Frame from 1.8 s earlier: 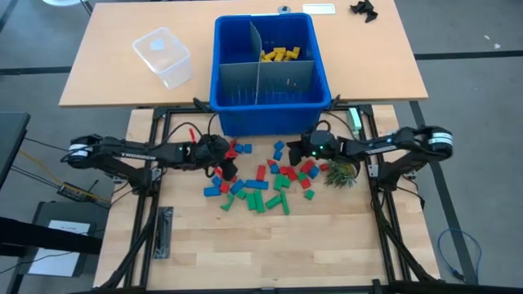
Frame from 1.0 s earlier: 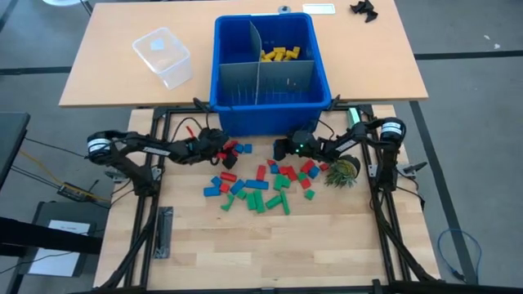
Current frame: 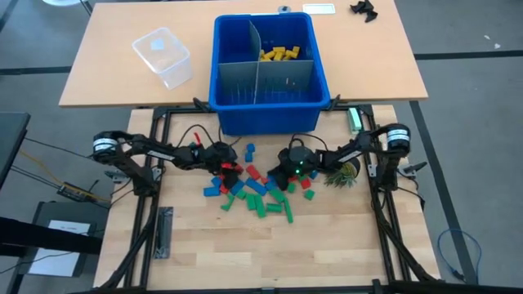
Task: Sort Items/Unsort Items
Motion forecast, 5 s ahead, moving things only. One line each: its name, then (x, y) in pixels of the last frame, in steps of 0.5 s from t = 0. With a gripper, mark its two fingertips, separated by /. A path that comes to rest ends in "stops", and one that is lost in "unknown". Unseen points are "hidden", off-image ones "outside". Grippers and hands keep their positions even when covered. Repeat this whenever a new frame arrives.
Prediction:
blue divided bin: (270, 74) (269, 74) (269, 74) (269, 74) (268, 74) (268, 74) (268, 74) (268, 74) (267, 75) (266, 82) (267, 92)
blue cube: (270, 185) (270, 185) (270, 185) (273, 187) (278, 190) stops
blue rectangular block: (212, 192) (212, 192) (212, 192) (211, 192) (210, 192) (206, 194) (202, 195) stops
blue cube: (217, 181) (217, 181) (217, 181) (215, 182) (213, 182) (209, 184) (205, 186) (203, 186) stops
red rectangular block: (253, 172) (253, 172) (253, 172) hidden hidden hidden (267, 181) stops
robot's left gripper: (238, 164)/(242, 172) (237, 145)/(242, 154) (236, 141)/(242, 150) (236, 141)/(242, 150) (225, 144)/(231, 152) (223, 153)/(228, 161) (224, 164)/(229, 173) (233, 106)/(239, 118) (231, 95)/(235, 106) (231, 123)/(233, 133) (233, 134)/(235, 145)
robot's right gripper: (268, 173)/(268, 173) (256, 152)/(256, 151) (250, 146)/(250, 146) (246, 169)/(246, 169) (248, 170)/(248, 170) (252, 162)/(252, 162) (263, 167)/(263, 167) (281, 121)/(283, 113) (291, 112)/(293, 100) (295, 135)/(295, 127) (293, 152)/(292, 144)

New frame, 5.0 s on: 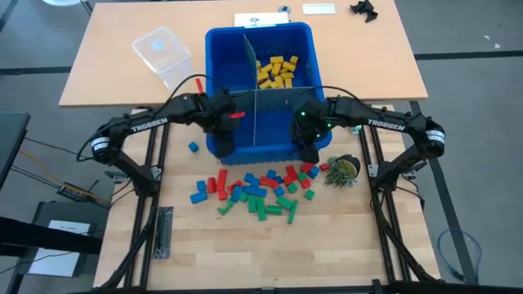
short blue block: (313, 171) (313, 171) (313, 171) (313, 171) (313, 171) (313, 171) (313, 170) (306, 168) (296, 155) (293, 125) (288, 135)
robot's left gripper: (233, 134)/(235, 145) (232, 116)/(235, 129) (231, 122)/(236, 136) (240, 131)/(244, 144) (238, 142)/(242, 153) stops
robot's right gripper: (293, 152)/(292, 144) (295, 148)/(295, 136) (311, 162)/(311, 148) (312, 183)/(313, 172) (317, 186)/(317, 174) (312, 176)/(319, 165) (312, 176)/(316, 168) (308, 174)/(309, 168) (293, 156)/(294, 149) (292, 125)/(298, 114) (287, 182)/(289, 164)

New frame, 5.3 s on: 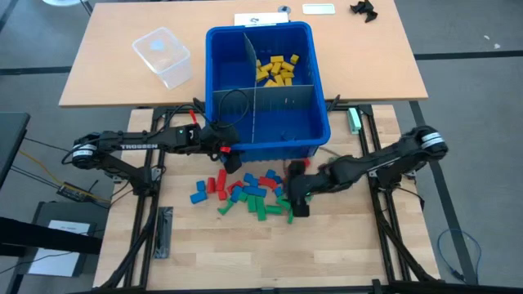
blue cube: (279, 191) hidden hidden hidden hidden (277, 190) (284, 146) (285, 122) hidden hidden hidden
robot's right gripper: (283, 200)/(283, 184) (281, 194)/(280, 179) (280, 196)/(277, 181) (274, 200)/(275, 185) (273, 196)/(278, 184) (276, 194)/(278, 188) (279, 148)/(283, 141) (277, 127)/(284, 118) (274, 182)/(277, 168) (278, 192)/(279, 179) (275, 185)/(276, 173)

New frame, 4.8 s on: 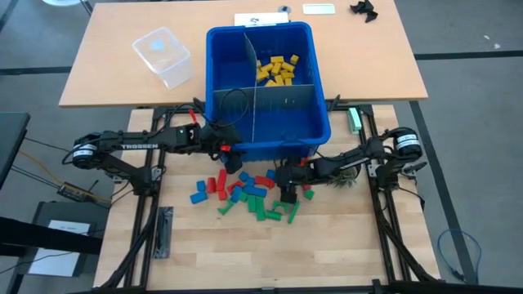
blue cube: (277, 179) hidden (275, 179) (281, 161) (287, 143) hidden hidden hidden hidden hidden hidden
robot's right gripper: (278, 186)/(280, 173) (275, 185)/(276, 175) (273, 189)/(273, 182) (274, 163)/(276, 156) (279, 129)/(285, 120) (275, 175)/(277, 161) (283, 183)/(285, 171) (275, 189)/(276, 177) (269, 180)/(272, 169) (269, 182)/(273, 169) (267, 180)/(270, 171)

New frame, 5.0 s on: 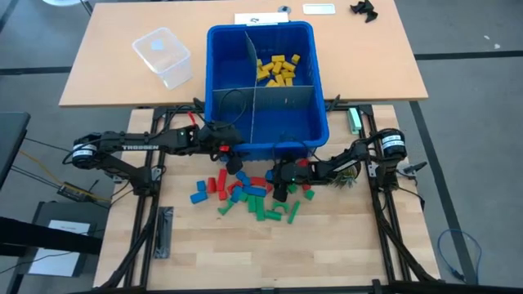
blue cube: (270, 176) (269, 176) (288, 131) hidden hidden hidden hidden hidden hidden hidden hidden
robot's left gripper: (246, 144)/(249, 154) (246, 144)/(249, 154) (246, 143)/(250, 154) (246, 143)/(250, 154) (246, 143)/(250, 154) (246, 143)/(250, 154) (249, 155)/(251, 166) (251, 148)/(254, 160) (250, 140)/(254, 154) (210, 181)/(214, 194) (190, 193)/(195, 205)
robot's right gripper: (267, 180)/(270, 171) (266, 182)/(268, 173) (284, 134)/(290, 125) (282, 129)/(292, 116) (268, 193)/(269, 175) (262, 196)/(263, 179) (262, 194)/(263, 178) (262, 195)/(264, 179) (263, 198)/(264, 183) stops

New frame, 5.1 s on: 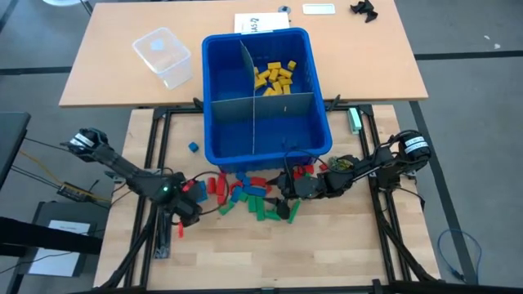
blue rectangular block: (199, 197) (199, 197) hidden (246, 150) (262, 120) (266, 127) (266, 132) stops
robot's left gripper: (190, 194)/(194, 205) (198, 194)/(200, 205) (202, 204)/(203, 211) (240, 161)/(243, 170) (263, 116)/(269, 123) (262, 106)/(269, 115) (236, 119)/(244, 132) (207, 151)/(213, 165) (195, 173)/(204, 182) (196, 178)/(205, 183) (195, 179)/(205, 184)

